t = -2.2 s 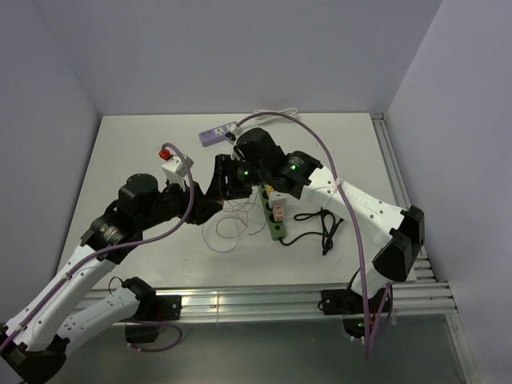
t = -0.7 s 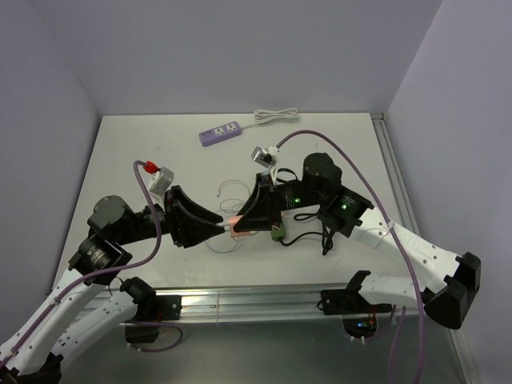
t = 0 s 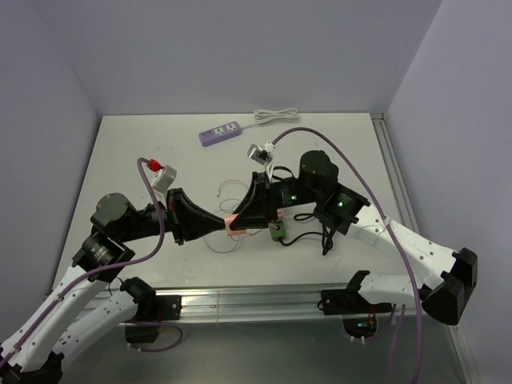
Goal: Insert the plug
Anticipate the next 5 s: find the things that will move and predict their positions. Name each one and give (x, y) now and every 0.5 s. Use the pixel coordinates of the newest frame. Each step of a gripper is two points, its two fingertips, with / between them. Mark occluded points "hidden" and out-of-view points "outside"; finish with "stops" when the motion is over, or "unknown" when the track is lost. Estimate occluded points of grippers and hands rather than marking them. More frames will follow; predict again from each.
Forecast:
pink charger plug: (235, 225) (232, 212) (232, 213) (251, 203) (256, 219) (260, 226) (260, 226) (260, 226) (261, 226) (263, 227) (267, 228)
purple power strip: (220, 134) (220, 134) (220, 134) (220, 134) (220, 134) (220, 134) (221, 134) (225, 137) (229, 140) (218, 159) (197, 193)
robot's left gripper: (226, 222)/(226, 222) (221, 213)/(221, 213) (217, 207)/(223, 215) (182, 174)/(209, 168) (187, 145)/(211, 150) (195, 133)/(212, 147) (196, 140)/(208, 155) (203, 133)/(215, 147) (219, 139)/(225, 148) (206, 156)/(214, 161) (192, 203)/(203, 200)
robot's right gripper: (228, 225)/(228, 220) (227, 221)/(230, 208) (230, 218)/(231, 213) (249, 207)/(253, 204) (254, 222)/(258, 219) (259, 230)/(263, 227) (258, 230)/(262, 226) (257, 228)/(261, 225) (258, 228)/(262, 225) (262, 232)/(266, 229) (266, 232)/(271, 229)

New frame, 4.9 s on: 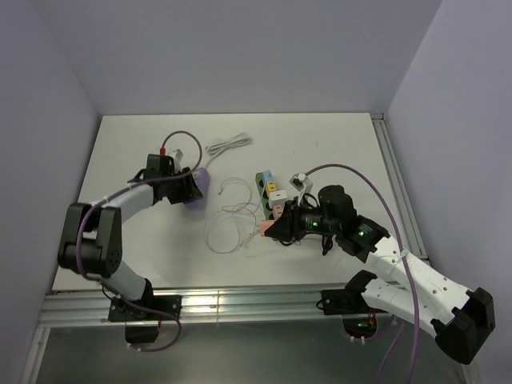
pink charger plug: (267, 228) (263, 226) (256, 217) (240, 198) (199, 200) (197, 208) (197, 217) (197, 223) (197, 223) (197, 224) (214, 231)
purple power strip: (197, 189) (200, 228) (194, 231) (192, 230) (191, 229) (191, 229) (191, 229) (191, 229) (192, 229) (193, 230) (211, 237)
robot's left gripper: (190, 199)/(202, 196) (196, 237)/(209, 231) (183, 243)/(207, 228) (163, 214)/(186, 198) (127, 210)/(149, 188) (121, 221)/(140, 199) (123, 225)/(142, 203) (119, 224)/(139, 203) (120, 224)/(140, 203) (122, 224)/(143, 204) (127, 225)/(148, 205)
robot's right gripper: (266, 231)/(270, 229) (262, 230)/(267, 228) (255, 220)/(260, 219) (240, 201)/(246, 200) (196, 205)/(204, 202) (198, 228)/(205, 224) (194, 226)/(202, 222) (193, 226)/(201, 222) (193, 226)/(200, 222) (192, 225)/(200, 221) (214, 235)/(221, 230)

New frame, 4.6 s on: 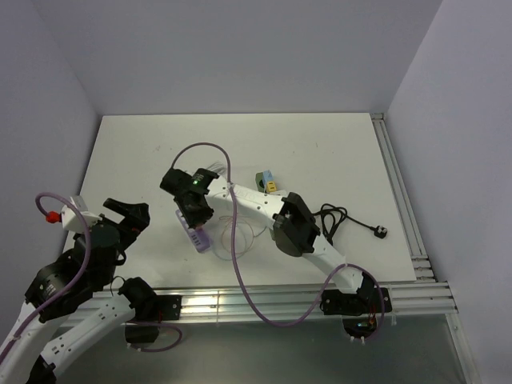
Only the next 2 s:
pink charger plug: (198, 224) (216, 232) (213, 231) stops
purple power strip: (193, 230) (213, 238) (212, 238) stops
robot's left gripper: (124, 224)/(145, 204) (129, 225)/(150, 206) (138, 226)/(159, 207) (158, 225)/(178, 207) (171, 220)/(189, 204)
robot's right gripper: (196, 227)/(204, 223) (215, 236)/(222, 231) (213, 236)/(221, 231) (194, 236)/(217, 220) (204, 219)/(230, 204)

